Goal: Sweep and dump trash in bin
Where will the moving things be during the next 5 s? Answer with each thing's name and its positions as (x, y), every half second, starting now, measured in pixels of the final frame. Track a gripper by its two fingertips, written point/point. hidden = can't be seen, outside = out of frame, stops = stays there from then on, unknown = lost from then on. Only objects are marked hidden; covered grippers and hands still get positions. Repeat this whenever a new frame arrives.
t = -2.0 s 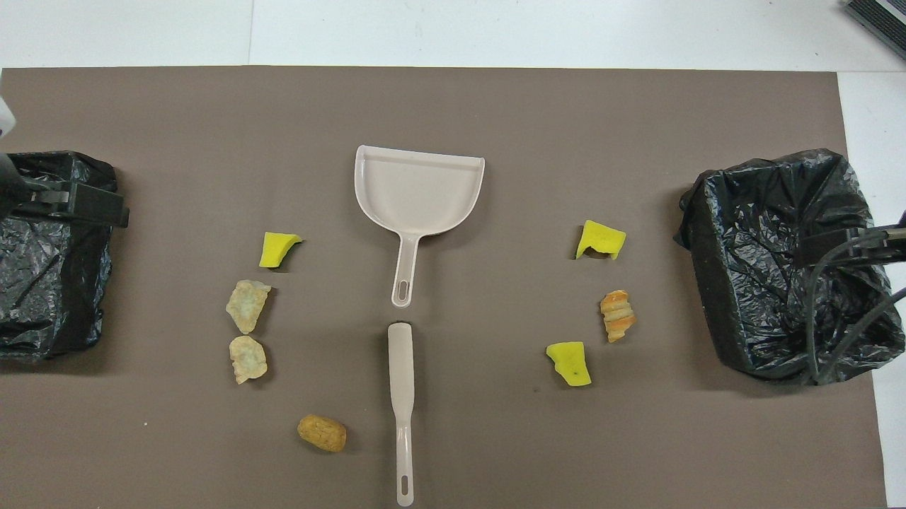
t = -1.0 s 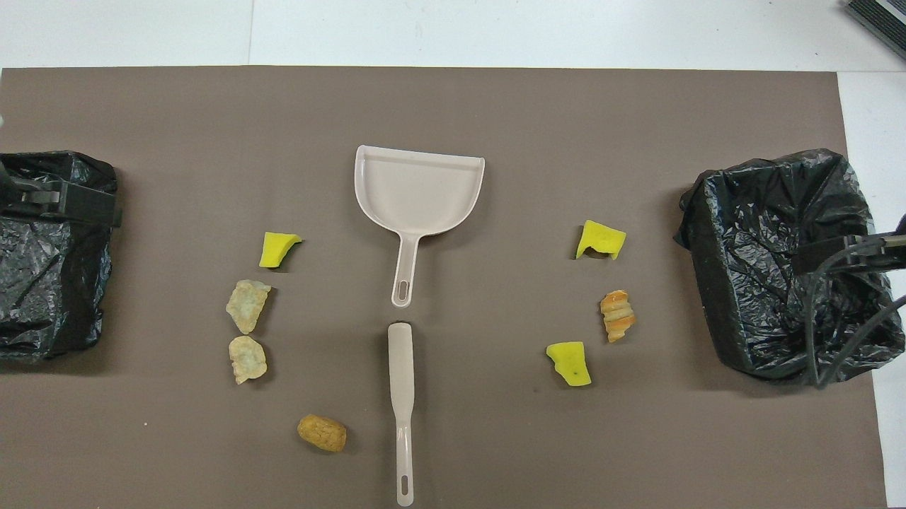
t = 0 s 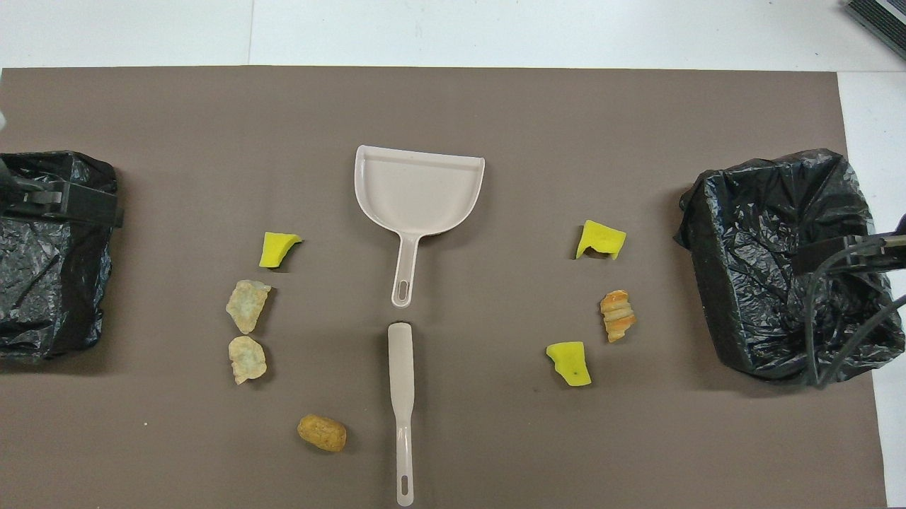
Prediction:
beige hand brush: (402, 409) (402, 409) (402, 409) (402, 409) (402, 409) (402, 409) (402, 409) (406, 410) (385, 417) (336, 441) (295, 471)
robot's left gripper: (111, 215)/(27, 211) (110, 215)/(26, 211) (168, 238)/(88, 229) (302, 349)/(231, 334) (378, 402)/(315, 391) (426, 446)/(370, 437) (430, 448)/(378, 440) (414, 447)/(392, 444) (388, 451)/(372, 449) (309, 501)/(294, 492) outside/(254, 508)
robot's right gripper: (879, 263)/(800, 266) (879, 263)/(800, 266) (879, 263)/(800, 266) (879, 263)/(800, 266) (847, 258)/(770, 265) (767, 250)/(697, 252) (728, 250)/(660, 249) (721, 250)/(654, 249) (649, 249)/(584, 244) (557, 256)/(498, 247) (459, 291)/(403, 281)

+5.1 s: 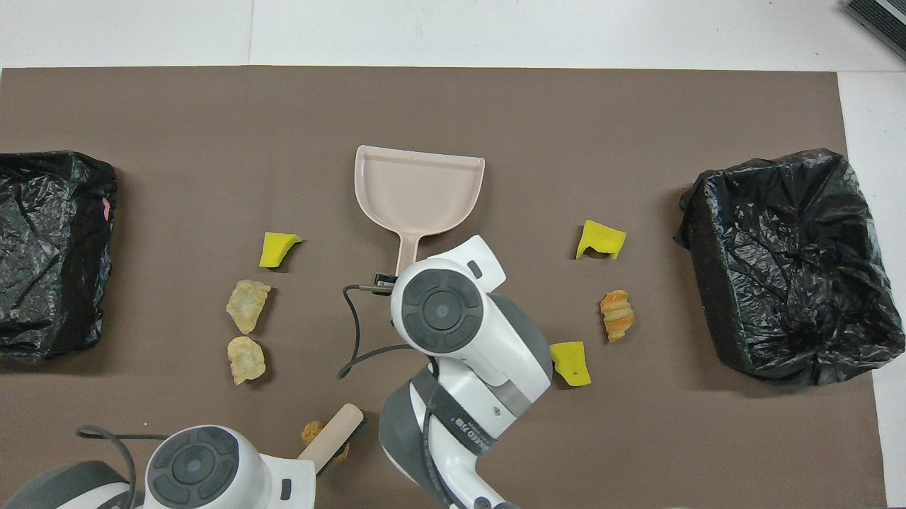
beige dustpan: (418, 206) (418, 206) (418, 208) (431, 196) (446, 211) (454, 228) (455, 242) (448, 251) (442, 265) (444, 277) (442, 283)
beige hand brush: (290, 475) (275, 475) (283, 492) (293, 489) (270, 410) (234, 332) (178, 332) (159, 381) (195, 402) (247, 365) (278, 331)
yellow sponge piece: (279, 249) (279, 249) (279, 249) (279, 249) (279, 249) (279, 249) (279, 249) (279, 249) (279, 249) (280, 240) (298, 222)
pale bread chunk: (248, 304) (248, 304) (248, 304) (248, 304) (248, 304) (248, 304) (248, 304) (248, 304) (248, 304) (255, 286) (287, 256)
small croissant piece: (246, 359) (246, 359) (246, 359) (246, 359) (245, 359) (245, 359) (245, 359) (245, 359) (248, 358) (265, 335) (302, 296)
brown oval nugget: (326, 440) (321, 431) (331, 426) (331, 426) (303, 359) (282, 313) (282, 310) (282, 310) (282, 310) (292, 296) (324, 273)
robot's left gripper: outside/(253, 508) outside/(223, 503) outside outside (247, 454)/(240, 442) (205, 366)/(197, 354) (150, 365)/(136, 359) (163, 419)/(144, 424) (218, 439)/(202, 449) (281, 386)/(267, 396) (293, 356)/(278, 362)
robot's right gripper: (451, 294)/(396, 284) (441, 286)/(393, 280) (428, 277)/(402, 274) (441, 263)/(423, 263) (506, 259)/(488, 268) (522, 260)/(510, 275) (533, 264)/(524, 282) (518, 272)/(510, 288) (519, 282)/(514, 299) (526, 279)/(524, 297) (522, 287)/(520, 305)

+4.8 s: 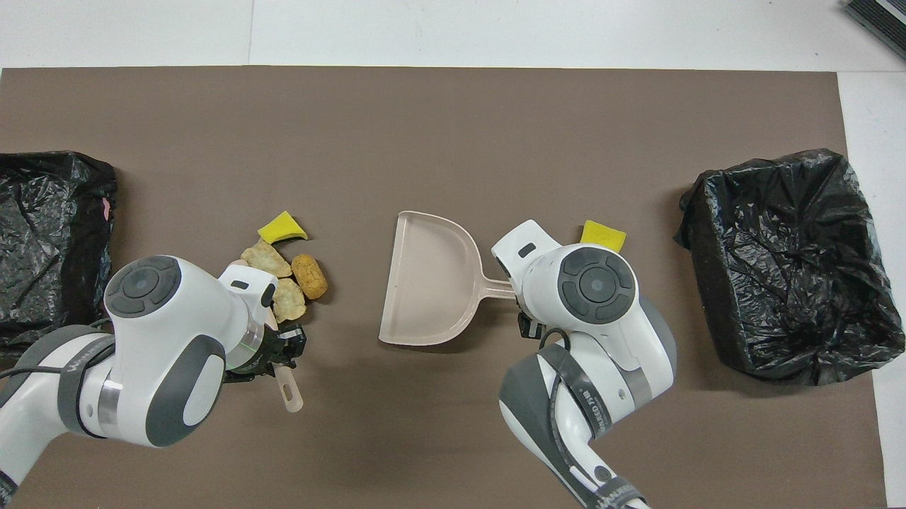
beige dustpan: (444, 280) (438, 290) (437, 291) (437, 291) (437, 291) (437, 291) (437, 291) (437, 291) (445, 284) (456, 274) (462, 270)
beige hand brush: (265, 329) (309, 335) (373, 353) (342, 320) (297, 275) (262, 239) (292, 258) (350, 309) (362, 324) (359, 328) (404, 346)
yellow sponge piece: (282, 228) (335, 210) (335, 209) (335, 209) (335, 209) (335, 209) (354, 222) (404, 259) (409, 264) (399, 260) (438, 266)
pale bread chunk: (266, 260) (333, 246) (340, 249) (340, 249) (340, 249) (340, 249) (354, 267) (394, 317) (410, 322) (419, 312) (426, 307)
small croissant piece: (287, 300) (335, 289) (407, 308) (413, 308) (415, 308) (415, 308) (419, 309) (432, 312) (443, 306) (454, 296) (462, 293)
brown oval nugget: (309, 276) (359, 267) (391, 258) (396, 256) (398, 255) (398, 255) (409, 259) (439, 270) (454, 266) (464, 258) (470, 254)
robot's left gripper: (289, 359)/(275, 366) (322, 366)/(307, 368) (380, 388)/(365, 387) (366, 371)/(350, 368) (285, 311)/(270, 307) (238, 260)/(224, 254) (275, 295)/(264, 287) (339, 351)/(327, 343) (354, 356)/(339, 352) (357, 368)/(341, 367) (405, 383)/(389, 380)
robot's right gripper: (525, 283)/(523, 301) (518, 289)/(517, 308) (517, 293)/(516, 310) (517, 292)/(516, 310) (517, 292)/(516, 310) (517, 292)/(516, 310) (517, 292)/(516, 310) (517, 292)/(516, 310) (517, 292)/(516, 310) (530, 284)/(528, 301) (543, 277)/(540, 295)

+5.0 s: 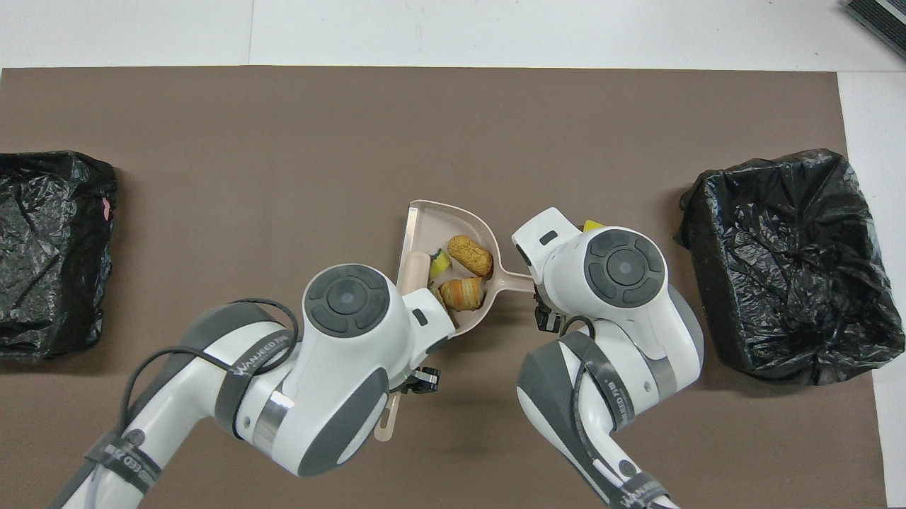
beige dustpan: (462, 270) (462, 270) (464, 266) (484, 252) (579, 211) (714, 182) (809, 193) (848, 205) (861, 209) stops
beige hand brush: (403, 345) (438, 395) (410, 444) (375, 463) (372, 473) (372, 471) stops
yellow sponge piece: (437, 266) (449, 297) (468, 301) (492, 287) (588, 247) (723, 221) (809, 233) (844, 245) (834, 241) (785, 205) (767, 208)
pale bread chunk: (426, 307) (423, 307) (430, 303) (451, 290) (542, 249) (672, 222) (753, 235) (788, 249) (796, 252) (763, 255) (753, 276)
small croissant piece: (462, 293) (464, 291) (466, 286) (484, 272) (576, 233) (706, 207) (794, 218) (832, 231) (844, 236) (810, 241) (752, 243)
brown oval nugget: (470, 255) (471, 253) (473, 248) (493, 233) (587, 192) (722, 166) (810, 177) (810, 200) (750, 206) (742, 205) (742, 205)
robot's left gripper: (404, 383)/(388, 379) (432, 438)/(415, 433) (397, 497)/(379, 490) outside outside outside (384, 508)/(358, 508) (399, 437)/(342, 435) (333, 334)/(267, 328) (302, 293)/(230, 284) (261, 276)/(190, 265)
robot's right gripper: (542, 277)/(540, 295) (543, 277)/(540, 295) (546, 272)/(543, 290) (566, 256)/(564, 275) (661, 216)/(658, 235) (815, 198)/(810, 217) outside outside outside outside outside

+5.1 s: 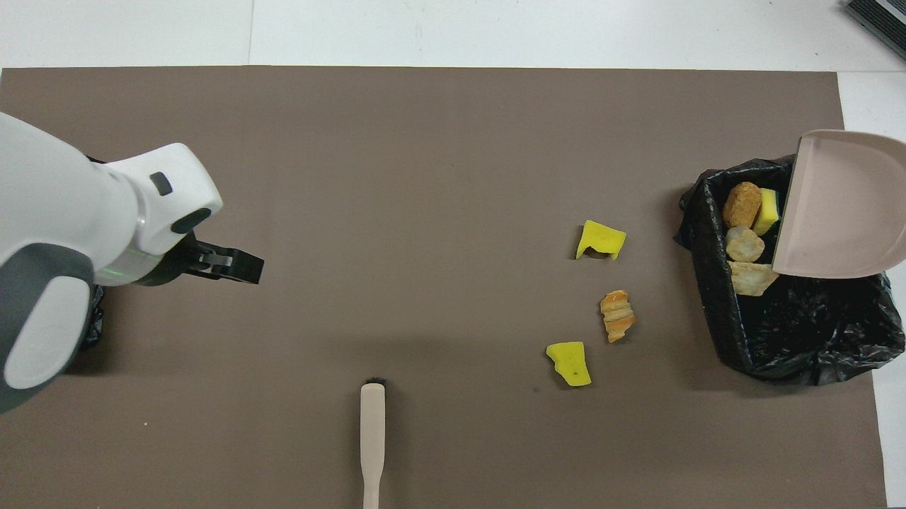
beige dustpan: (865, 206) (865, 210) (812, 208) (753, 195) (600, 171) (493, 177) (410, 201) (396, 218) (385, 223) stops
robot's left gripper: (243, 269)/(171, 257) (131, 250)/(49, 236) (106, 250)/(21, 238) (99, 249)/(14, 238) stops
robot's right gripper: outside outside outside (811, 205)/(802, 227) (666, 226)/(652, 242) (536, 238)/(522, 252) (460, 272)/(444, 281) (413, 294)/(395, 296) (398, 294)/(370, 294) (438, 267)/(381, 267) (551, 213)/(489, 220)

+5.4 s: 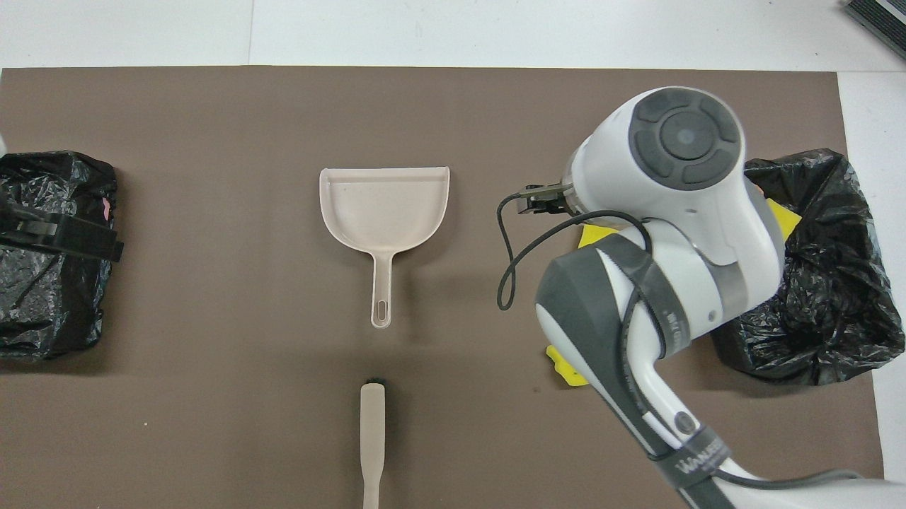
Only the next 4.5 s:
beige dustpan: (385, 223) (385, 223) (385, 223) (385, 223) (388, 226) (388, 226) (373, 221) (368, 231) (368, 232) (374, 242)
robot's left gripper: (143, 238)/(59, 224) (313, 247)/(247, 237) (372, 287)/(316, 281) (401, 279)/(350, 274) (391, 278)/(366, 275) (374, 280)/(357, 274) (336, 270)/(321, 259) (320, 273)/(308, 259) (317, 276)/(307, 261) (311, 275)/(304, 258)
robot's right gripper: (628, 196)/(563, 200) (722, 191)/(654, 201) (751, 202)/(680, 213) (744, 211)/(674, 222) (719, 228)/(652, 238) (665, 244)/(603, 260) (581, 278)/(522, 291) (501, 330)/(443, 339) (462, 425)/(401, 431) (398, 501)/(343, 501)

